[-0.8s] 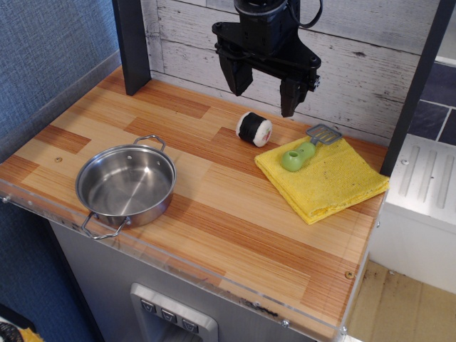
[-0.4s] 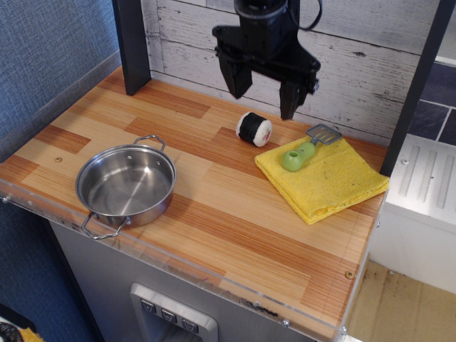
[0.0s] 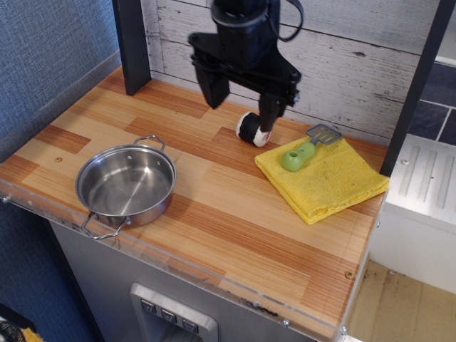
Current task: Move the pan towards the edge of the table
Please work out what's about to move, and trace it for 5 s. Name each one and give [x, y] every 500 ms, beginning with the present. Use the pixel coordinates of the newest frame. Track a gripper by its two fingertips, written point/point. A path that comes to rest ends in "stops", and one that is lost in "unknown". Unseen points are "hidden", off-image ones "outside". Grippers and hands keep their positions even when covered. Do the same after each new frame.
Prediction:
small steel pan with two handles: [126, 186] [126, 186] [126, 186] [126, 186] [126, 186] [125, 186] [120, 187] [117, 172] [146, 133] [157, 111] [152, 105]
black robot gripper: [214, 108]/[266, 131] [172, 124]/[222, 155] [151, 154]/[199, 187] [139, 180]/[185, 212] [134, 199]/[174, 226] [140, 211]/[160, 227] [146, 212]/[157, 221] [140, 196]/[150, 206] [160, 159]/[167, 169] [164, 136]/[171, 145] [156, 129]/[162, 137]

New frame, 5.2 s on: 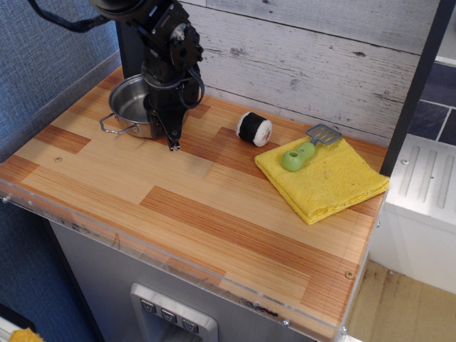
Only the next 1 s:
black robot gripper: [151, 129]/[157, 138] [147, 120]/[160, 139] [143, 111]/[163, 141]

